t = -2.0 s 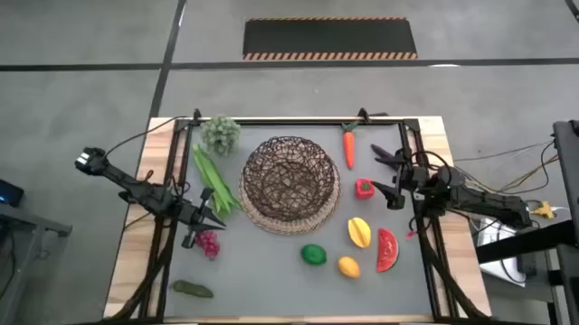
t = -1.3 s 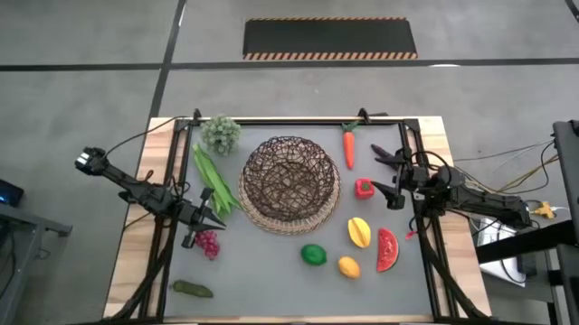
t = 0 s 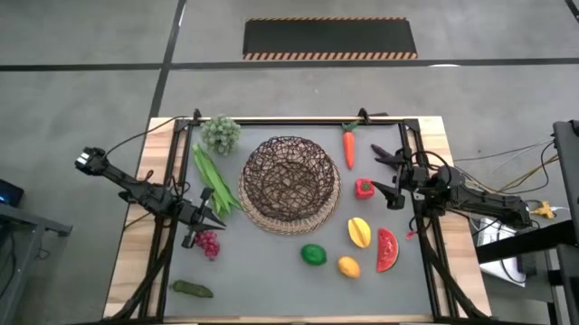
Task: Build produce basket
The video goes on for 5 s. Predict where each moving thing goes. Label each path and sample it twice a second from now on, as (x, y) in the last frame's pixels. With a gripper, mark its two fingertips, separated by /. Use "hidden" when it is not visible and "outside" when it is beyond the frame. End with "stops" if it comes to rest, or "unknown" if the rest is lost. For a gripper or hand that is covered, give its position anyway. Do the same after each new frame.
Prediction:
robot's left gripper: (227, 229)/(227, 230) (227, 229)/(227, 230) (227, 229)/(227, 230) (221, 219)/(220, 220) (206, 202)/(206, 203) (222, 177)/(222, 178) (225, 164)/(226, 165) (239, 167)/(239, 168) (215, 172)/(215, 173) (207, 174)/(205, 180) (211, 170)/(203, 183)

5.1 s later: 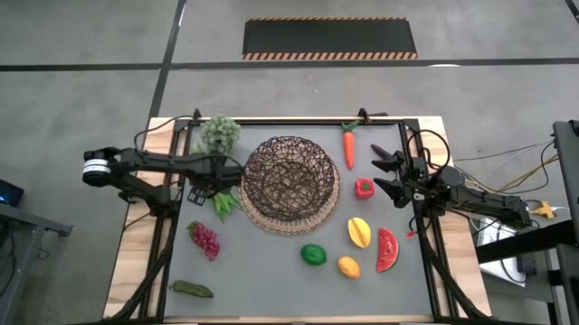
green celery bunch: (214, 183) (214, 182) (218, 172) (225, 157) (232, 142) (250, 141) (274, 150) (274, 145) (274, 143) (283, 144) (292, 146)
robot's left gripper: (211, 171)/(204, 184) (212, 173)/(205, 186) (208, 175)/(207, 177) (217, 157)/(217, 158) (222, 138)/(223, 139) (265, 143)/(265, 143) (275, 156)/(276, 157) (270, 149)/(275, 151) (268, 147)/(275, 150) (267, 144)/(274, 147) (259, 136)/(265, 140)

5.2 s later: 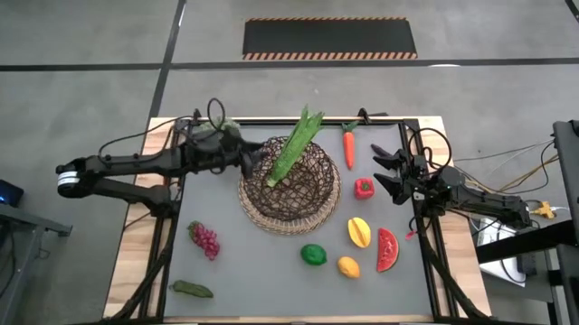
red bell pepper: (364, 189) (364, 189) (364, 189) (364, 189) (364, 189) (364, 189) (364, 189) (364, 189) (363, 188) (364, 186) (356, 175)
robot's left gripper: (264, 147)/(269, 154) (274, 168)/(275, 179) (274, 165)/(276, 177) (274, 165)/(276, 177) (273, 163)/(275, 175) (264, 152)/(267, 164) (255, 151)/(259, 163) stops
robot's right gripper: (369, 175)/(370, 161) (373, 159)/(377, 149) (360, 155)/(365, 142) (347, 163)/(356, 152) (359, 174)/(375, 166) (359, 182)/(375, 174) (359, 191)/(375, 183) (357, 190)/(374, 182) (356, 190)/(371, 182) (356, 187)/(372, 180) (357, 185)/(372, 175)

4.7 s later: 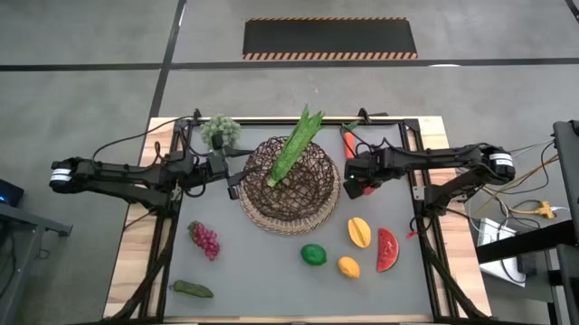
red bell pepper: (365, 184) (351, 169) (337, 153) (294, 184) (277, 197) stops
robot's left gripper: (255, 152)/(259, 164) (255, 153)/(259, 165) (250, 150)/(254, 163) (240, 148)/(245, 160) (243, 150)/(247, 163) (266, 168)/(266, 181) (276, 182)/(276, 193) (277, 182)/(276, 197) (280, 187)/(276, 204) stops
robot's right gripper: (356, 187)/(372, 179) (355, 181)/(368, 170) (333, 158)/(345, 144) (304, 162)/(314, 146) (299, 175)/(306, 158) (311, 200)/(316, 180) (311, 210)/(312, 188) (322, 203)/(322, 181) (329, 203)/(328, 182) stops

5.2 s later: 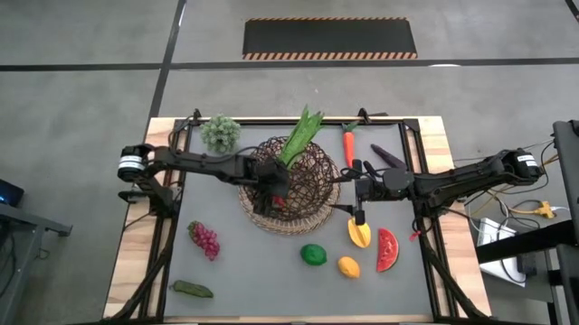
red bell pepper: (275, 196) (272, 195) (271, 195) (271, 193) (271, 190) (282, 182) (301, 167) (303, 158) (304, 159) (301, 161) (299, 162)
robot's left gripper: (281, 186)/(278, 196) (273, 177)/(270, 192) (273, 180)/(269, 197) (272, 177)/(268, 193) (273, 183)/(271, 190) (281, 173)/(280, 178) (292, 159)/(294, 164) (294, 161)/(295, 166) (294, 160)/(296, 168) (286, 155)/(290, 172) (270, 152)/(275, 170)
robot's right gripper: (329, 203)/(328, 182) (328, 204)/(328, 183) (328, 204)/(328, 183) (328, 204)/(328, 183) (328, 204)/(328, 183) (328, 203)/(328, 183) (318, 182)/(324, 163) (308, 168)/(317, 151) (305, 165)/(311, 153) (302, 168)/(309, 158) (302, 167)/(310, 159)

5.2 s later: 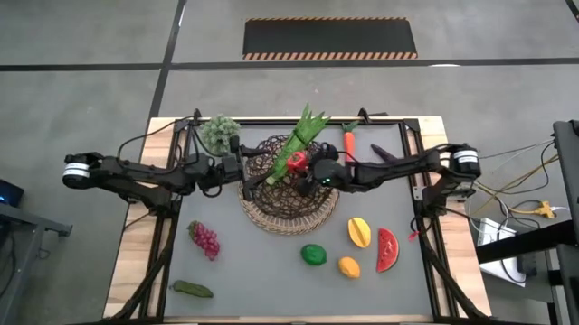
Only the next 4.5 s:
robot's left gripper: (270, 152)/(274, 170) (269, 153)/(274, 171) (269, 154)/(274, 172) (270, 158)/(274, 176) (272, 171)/(274, 190) (272, 195)/(271, 213) (271, 204)/(268, 224) (270, 198)/(269, 218) stops
robot's right gripper: (295, 166)/(303, 158) (291, 170)/(300, 161) (295, 171)/(308, 158) (306, 165)/(315, 153) (300, 165)/(300, 165) (309, 162)/(309, 162) (352, 134)/(352, 134) (350, 143)/(359, 141) (342, 146)/(356, 143) (347, 146)/(351, 145)

